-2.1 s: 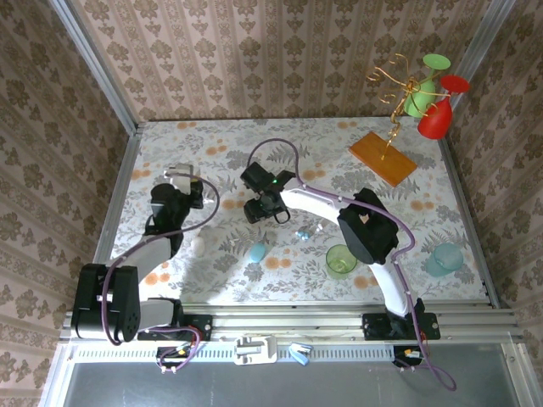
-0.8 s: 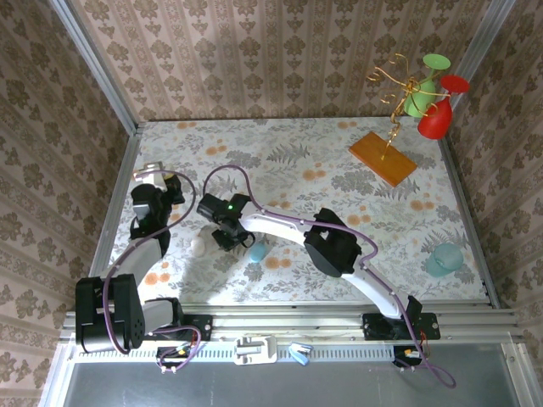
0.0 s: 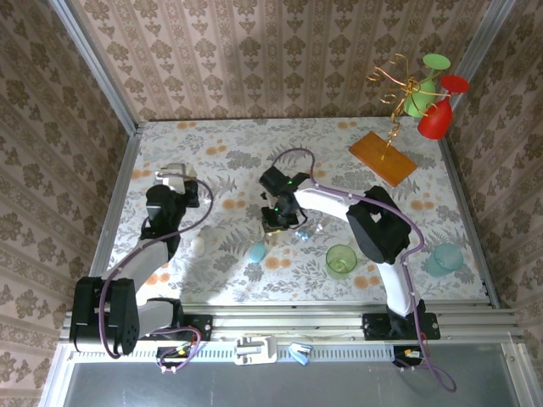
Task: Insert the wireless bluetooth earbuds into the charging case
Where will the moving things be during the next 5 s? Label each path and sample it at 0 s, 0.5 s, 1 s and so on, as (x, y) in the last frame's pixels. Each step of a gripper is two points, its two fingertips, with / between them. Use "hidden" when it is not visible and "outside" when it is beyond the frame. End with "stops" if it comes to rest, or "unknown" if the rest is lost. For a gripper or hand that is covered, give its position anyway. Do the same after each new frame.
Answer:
white charging case: (190, 173) (208, 174) stops
robot's left gripper: (186, 176)/(191, 176) (204, 177)/(209, 178) (205, 179)/(209, 180) stops
robot's right gripper: (267, 232)/(270, 232) (272, 231)/(280, 231) (275, 221)/(286, 219) (273, 227)/(278, 225) (273, 230)/(280, 228) (271, 234)/(281, 228) (277, 238)/(283, 234) (272, 229)/(282, 224) (270, 227)/(280, 226) (272, 232)/(278, 232) (272, 233)/(279, 234)

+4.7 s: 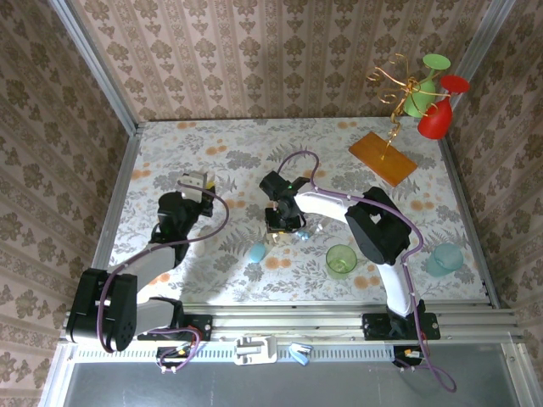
white charging case: (210, 176) (210, 176) (211, 176) (215, 177) (237, 184) (254, 189) (261, 192) (262, 190) stops
white earbud: (275, 236) (276, 238) (277, 237) (268, 224) (272, 211) (273, 200) (272, 191) (271, 188) (268, 185) stops
robot's left gripper: (206, 181)/(211, 182) (206, 181)/(211, 182) (207, 181)/(212, 182) (211, 182)/(216, 183) (239, 188)/(243, 192) (255, 194)/(258, 199) (262, 198)/(264, 202) (261, 195)/(264, 199) stops
robot's right gripper: (273, 232)/(277, 232) (273, 235)/(279, 235) (275, 230)/(277, 230) (269, 221)/(271, 219) (272, 210)/(273, 208) (274, 196)/(275, 195) (274, 184)/(274, 183) (274, 184)/(274, 184) (271, 187)/(276, 182) (280, 178)/(290, 170) (276, 186)/(285, 180)

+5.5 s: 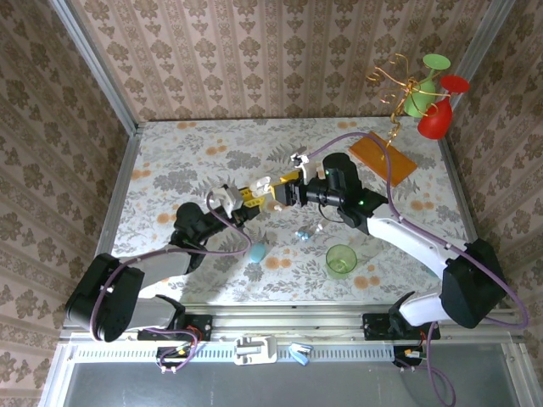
white charging case: (260, 187) (260, 186) (260, 185) (240, 175) (209, 161) (201, 157) (193, 153) (193, 153) (193, 152) (202, 158) (220, 167)
white earbud: (265, 181) (265, 181) (264, 180) (242, 171) (209, 158) (201, 153) (192, 149) (192, 149) (191, 148) (201, 154) (218, 164)
robot's left gripper: (261, 193)/(264, 197) (261, 191)/(264, 195) (261, 191)/(264, 195) (246, 182)/(250, 186) (195, 155)/(200, 156) (183, 156)/(188, 157) (192, 159)/(197, 160) (192, 159)/(198, 160) (192, 158)/(197, 159) (200, 165)/(205, 166) (218, 170)/(223, 172)
robot's right gripper: (271, 187)/(280, 180) (273, 187)/(284, 180) (267, 182)/(279, 174) (267, 185)/(281, 174) (233, 206)/(247, 194) (203, 205)/(216, 196) (202, 203)/(214, 197) (205, 199)/(214, 194) (211, 197)/(214, 195) (252, 218)/(255, 216) (270, 227)/(280, 225)

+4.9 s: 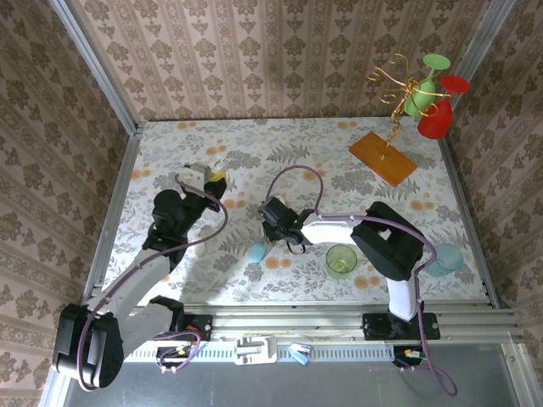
white charging case: (220, 167) (221, 168) (221, 168) (221, 168) (222, 168) (226, 169) (248, 181) (264, 189) (268, 193) hidden hidden
white earbud: (218, 164) (220, 165) (220, 165) (220, 165) (220, 165) (224, 166) (248, 178) (263, 186) hidden hidden hidden
robot's left gripper: (218, 170)/(223, 172) (219, 170)/(224, 172) (219, 170)/(224, 172) (219, 170)/(224, 172) (219, 170)/(224, 172) (220, 170)/(224, 173) (245, 184)/(249, 188) (260, 193)/(263, 197) (267, 198)/(269, 202) stops
robot's right gripper: (270, 226)/(277, 224) (275, 220)/(290, 218) (272, 225)/(282, 225) (266, 231)/(277, 231) (270, 231)/(278, 231) (274, 229)/(278, 229) (288, 206)/(293, 206) (278, 192)/(284, 191) (269, 189)/(275, 188) (267, 191)/(272, 190) (264, 192)/(272, 191)

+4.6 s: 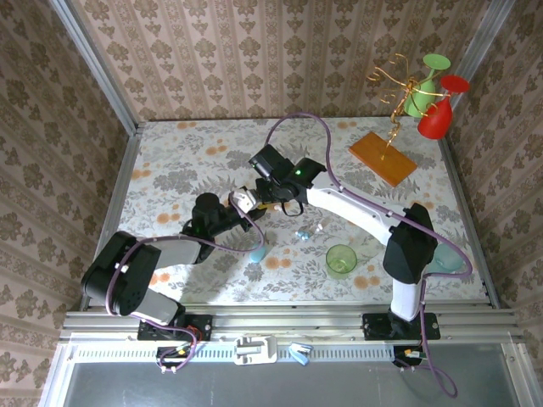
robot's right gripper: (266, 191)/(272, 190) (263, 192)/(272, 191) (263, 192)/(271, 192) (262, 192)/(270, 192) (262, 191)/(273, 192) (267, 188)/(280, 188) (275, 186)/(277, 186) (269, 190)/(272, 190) (270, 191)/(279, 191) (277, 190)/(294, 187) (269, 184)/(281, 182)

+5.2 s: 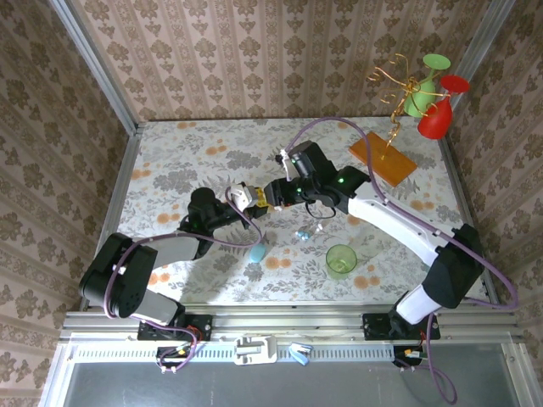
white charging case: (269, 189) hidden (271, 188) (270, 186) (267, 182) (255, 183) (248, 184) (248, 184) (248, 184) (248, 184) (258, 184)
white earbud: hidden hidden hidden hidden (266, 180) (255, 180) (247, 181) (247, 181) (247, 181) (247, 181) hidden
robot's left gripper: (270, 194)/(272, 199) (270, 195)/(273, 199) (270, 193)/(272, 198) (269, 189)/(272, 193) (266, 185)/(270, 190) (249, 182)/(253, 186) (245, 185)/(249, 188) (245, 185)/(249, 188) (245, 185)/(249, 188) (245, 185)/(249, 189) (254, 189)/(258, 193)
robot's right gripper: (267, 195)/(278, 193) (265, 197)/(275, 195) (269, 196)/(274, 195) (269, 193)/(278, 196) (279, 192)/(292, 195) (290, 207)/(303, 209) (280, 225)/(293, 224) (283, 232)/(296, 230) (285, 233)/(294, 232) (288, 233)/(294, 232) (282, 202)/(290, 201)

